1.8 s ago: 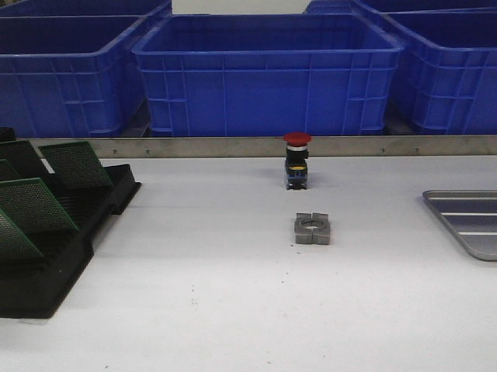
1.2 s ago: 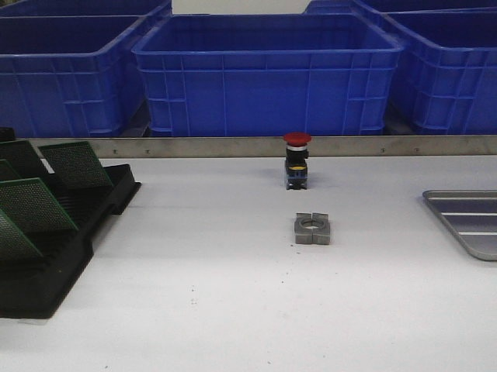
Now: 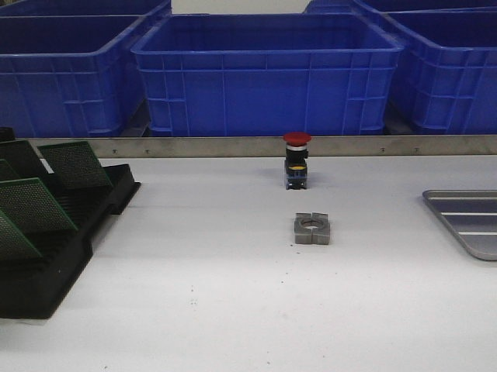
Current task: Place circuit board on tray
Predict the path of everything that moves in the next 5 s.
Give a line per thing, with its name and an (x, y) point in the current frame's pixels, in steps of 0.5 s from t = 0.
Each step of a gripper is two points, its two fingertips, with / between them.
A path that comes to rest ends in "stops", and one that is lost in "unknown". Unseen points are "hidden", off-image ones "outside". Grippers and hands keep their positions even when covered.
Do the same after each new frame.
green perforated circuit board: hidden hidden hidden hidden hidden (131, 117) (234, 104) (254, 115) stops
robot's left gripper: outside outside outside outside outside (138, 88)/(138, 88) (268, 107)/(268, 107) stops
robot's right gripper: outside outside outside outside outside outside outside outside outside (418, 122)/(412, 114) (314, 112)/(320, 117)

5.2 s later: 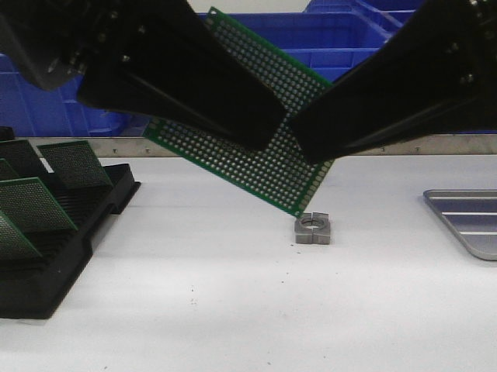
green perforated circuit board: (255, 114) (264, 138) (378, 188) (489, 163) (480, 219) (480, 229) stops
green perforated circuit board: (9, 237) (9, 237) (9, 237) (9, 237) (9, 237) (9, 237) (9, 237) (9, 237) (22, 206) (39, 167) (177, 103)
robot's left gripper: (271, 105)/(271, 105) (259, 103)/(285, 102) (249, 95)/(281, 96) (249, 95)/(280, 96) (249, 95)/(280, 96) (169, 75)/(178, 99) outside outside outside (45, 141)/(45, 141) (191, 55)/(191, 55)
robot's right gripper: (314, 109)/(317, 112) (319, 124)/(319, 124) (411, 183)/(412, 183) outside (495, 159)/outside (481, 154)/outside (476, 157)/outside (476, 157)/outside (472, 159)/outside (462, 130)/outside (393, 130)/(404, 112)

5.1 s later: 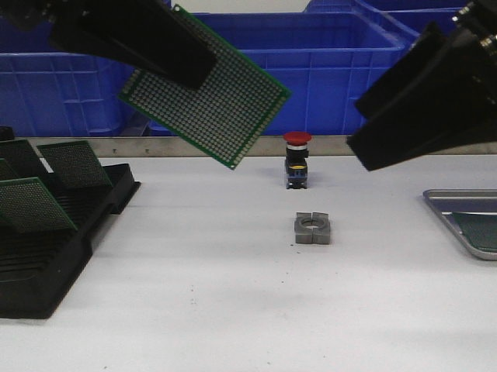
green perforated circuit board: (205, 90) (221, 89) (236, 88) (276, 104) (418, 139) (484, 182) (489, 217) (487, 231) stops
robot's left gripper: (207, 49)/(207, 49) (243, 15)/(243, 15) (246, 14)/(246, 14) (228, 10)/(254, 5) (227, 10)/(255, 5) (227, 10)/(255, 5) (227, 9)/(255, 4) outside outside outside outside
robot's right gripper: (367, 124)/(373, 105) (286, 80)/(293, 68) (288, 70)/(288, 70) (309, 107)/(309, 107) (437, 121)/(438, 121) outside outside outside (490, 31)/(490, 31) outside outside

